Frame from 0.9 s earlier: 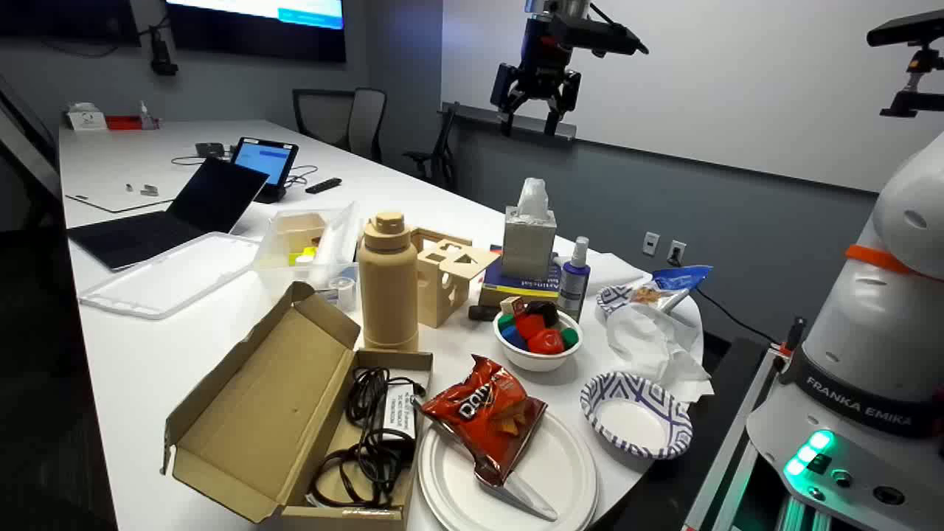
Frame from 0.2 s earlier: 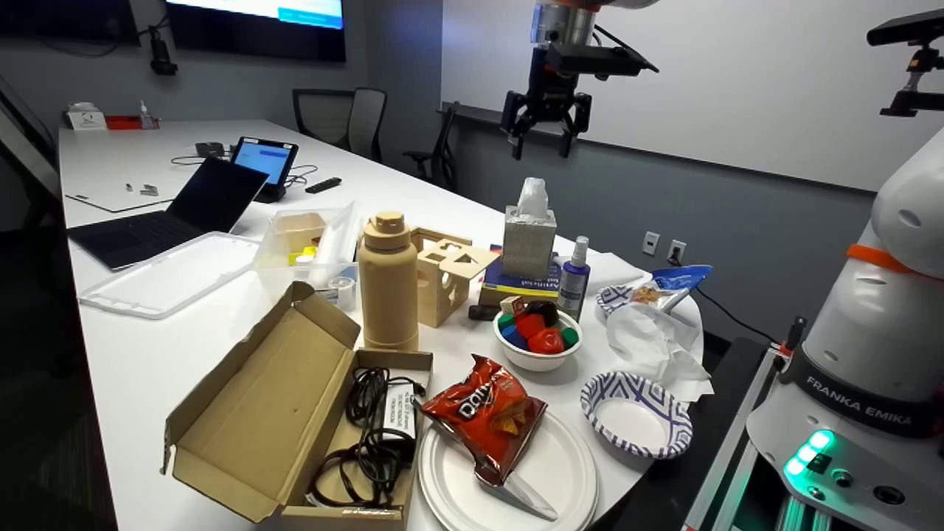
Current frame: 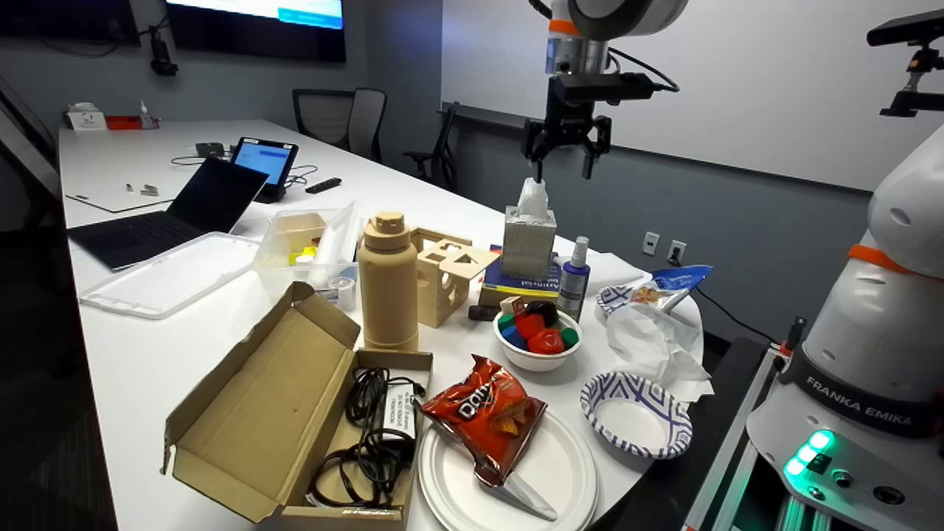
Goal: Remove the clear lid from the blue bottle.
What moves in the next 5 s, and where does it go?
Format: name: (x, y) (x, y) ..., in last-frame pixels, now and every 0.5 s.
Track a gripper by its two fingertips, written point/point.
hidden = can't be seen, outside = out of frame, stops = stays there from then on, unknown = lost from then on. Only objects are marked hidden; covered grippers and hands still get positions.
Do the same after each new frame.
clear plastic lid: (581, 246) (581, 246) (581, 246) (581, 246) (581, 246) (581, 246) (581, 242) (582, 232) (583, 221) (579, 217) (583, 229)
gripper: (585, 178)/(540, 183) (620, 217)/(571, 221) (622, 235)/(572, 235) (612, 240)/(564, 234) (607, 244)/(561, 237) (593, 248)/(573, 245) (588, 247)/(575, 245) (587, 236)/(574, 235) (590, 222)/(577, 221) (587, 213)/(574, 212) (588, 226)/(575, 226)

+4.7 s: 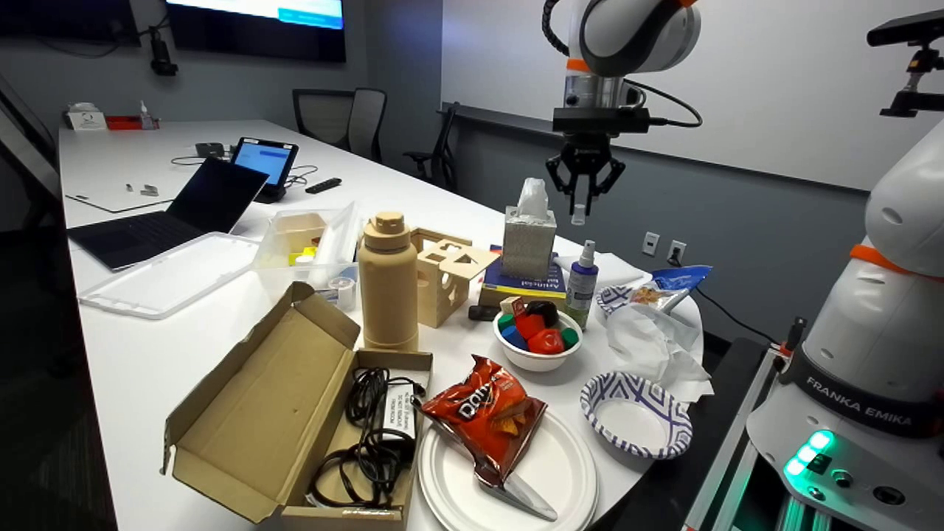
clear plastic lid: (578, 215) (586, 236) (593, 257) hidden hidden hidden hidden hidden hidden hidden hidden
gripper: (586, 214)/(573, 214) (590, 235)/(577, 235) (599, 255)/(587, 253) (600, 279)/(589, 277) (596, 288)/(584, 286) (605, 288)/(574, 281) (606, 287)/(565, 277) (601, 294)/(562, 283) (594, 302)/(556, 290) (597, 298)/(558, 287) (599, 296)/(561, 285)

